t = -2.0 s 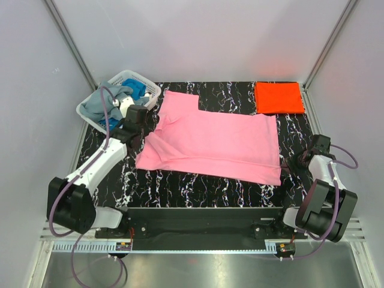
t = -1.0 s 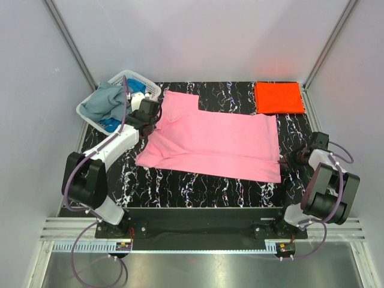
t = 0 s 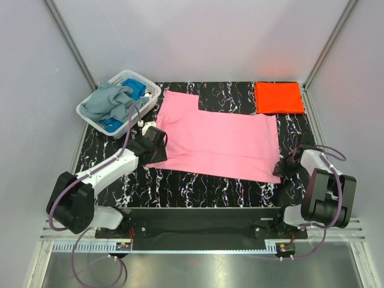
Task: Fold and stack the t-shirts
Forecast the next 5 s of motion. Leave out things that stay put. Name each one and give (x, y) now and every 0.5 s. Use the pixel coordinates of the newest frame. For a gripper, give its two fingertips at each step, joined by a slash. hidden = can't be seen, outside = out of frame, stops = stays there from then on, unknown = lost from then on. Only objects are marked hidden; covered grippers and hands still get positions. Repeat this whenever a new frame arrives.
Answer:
pink t-shirt: (212, 141) (212, 141) (212, 141) (213, 141) (219, 143) (223, 144) (224, 144) stops
robot's left gripper: (152, 158)/(162, 157) (140, 162)/(152, 159) (132, 164)/(140, 156) (127, 163)/(135, 154) (135, 171)/(141, 166) (145, 173)/(153, 168) (147, 169)/(154, 166) (146, 173)/(150, 171) (148, 173)/(153, 170) (154, 170)/(154, 170) (150, 168)/(150, 168)
robot's right gripper: (274, 173)/(274, 174) (287, 170)/(288, 170) (279, 171)/(282, 178) (276, 178)/(276, 180) (291, 178)/(291, 178) (294, 178)/(294, 178) (296, 177)/(296, 177) (298, 179)/(298, 179) (298, 178)/(298, 178) (299, 177)/(299, 177) (302, 174)/(302, 174)

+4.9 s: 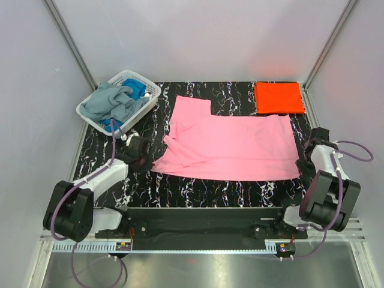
pink t-shirt: (226, 144) (226, 145) (227, 145) (227, 145) (225, 147) (220, 150) stops
robot's left gripper: (150, 167)/(150, 167) (142, 164)/(153, 161) (156, 128)/(167, 125) (174, 160)/(183, 160) (162, 174)/(172, 173) (155, 188)/(167, 186) (143, 156)/(154, 150) (149, 156)/(159, 151) (147, 156)/(156, 149) stops
robot's right gripper: (302, 175)/(302, 175) (298, 172)/(301, 176) (262, 129)/(268, 132) (237, 141)/(242, 143) (240, 143)/(247, 145) (244, 145)/(251, 147) (206, 157)/(211, 155) (180, 181)/(185, 174) (184, 176)/(186, 172) (183, 175)/(186, 170) (183, 174)/(183, 174)

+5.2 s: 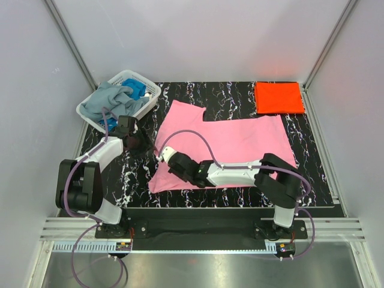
robot's left gripper: (146, 155)/(156, 149) (143, 146)/(154, 141) (162, 144)/(170, 143) (166, 142)/(173, 142) (167, 141)/(174, 142) (171, 140)/(171, 140) (174, 135)/(174, 135) (174, 130)/(174, 130) (175, 127)/(175, 127) (173, 128)/(173, 128) (169, 128)/(171, 128)
robot's right gripper: (182, 169)/(182, 169) (201, 144)/(201, 144) (199, 148)/(199, 148) (204, 147)/(204, 147) (204, 148)/(204, 148) (204, 149)/(204, 149) (204, 149)/(204, 149) (206, 147)/(206, 147) (210, 145)/(210, 145) (208, 139)/(208, 139) (208, 138)/(209, 138)

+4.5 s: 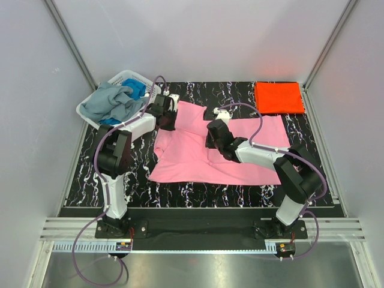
robot's left gripper: (173, 128)/(173, 128) (168, 128)/(170, 128) (165, 130)/(172, 130) (160, 173)/(167, 172) (152, 173)/(160, 171) (145, 177)/(154, 175) (148, 131)/(162, 128) (159, 103)/(171, 103) (150, 119)/(162, 115) (150, 118)/(161, 114) (146, 121)/(158, 115)
robot's right gripper: (208, 139)/(208, 139) (208, 137)/(209, 137) (228, 133)/(233, 135) (272, 165)/(274, 167) (281, 173)/(282, 176) (286, 176)/(287, 179) (282, 132)/(287, 139) (236, 101)/(244, 105) (204, 102)/(212, 106) (196, 106)/(203, 110) (194, 109)/(194, 109)

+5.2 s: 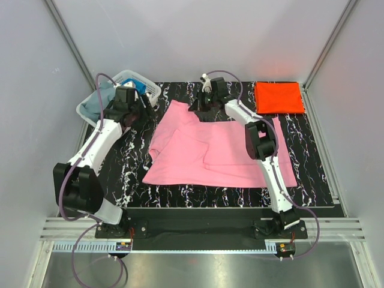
robot's left gripper: (143, 121)/(156, 115) (138, 135)/(151, 128) (148, 140)/(158, 136) (153, 135)/(162, 133) (156, 131)/(164, 130) (159, 133)/(163, 132) (162, 123)/(162, 123) (164, 122)/(164, 122) (164, 121)/(164, 121) (164, 119)/(164, 119) (163, 118)/(163, 118)
robot's right gripper: (189, 111)/(189, 111) (180, 138)/(180, 138) (193, 135)/(197, 133) (233, 116)/(238, 118) (233, 116)/(238, 118) (238, 115)/(243, 118) (265, 114)/(270, 120) (266, 115)/(273, 119) (269, 115)/(277, 118) (269, 116)/(272, 117) (272, 117)/(272, 117)

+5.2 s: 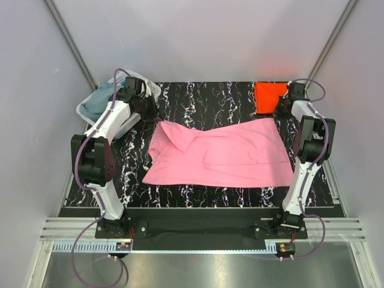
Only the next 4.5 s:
robot's left gripper: (163, 119)/(163, 119) (161, 118)/(161, 118) (159, 126)/(159, 126) (157, 141)/(157, 141) (156, 156)/(156, 156) (154, 163)/(154, 163) (151, 160)/(151, 160) (156, 168)/(156, 168) (153, 171)/(153, 171) (155, 165)/(155, 165)
robot's right gripper: (274, 117)/(274, 117) (281, 108)/(281, 108) (284, 111)/(284, 111) (288, 130)/(288, 130) (290, 143)/(290, 143) (292, 150)/(292, 150) (293, 153)/(293, 153) (289, 147)/(293, 149) (284, 155)/(285, 156) (250, 134)/(255, 136)

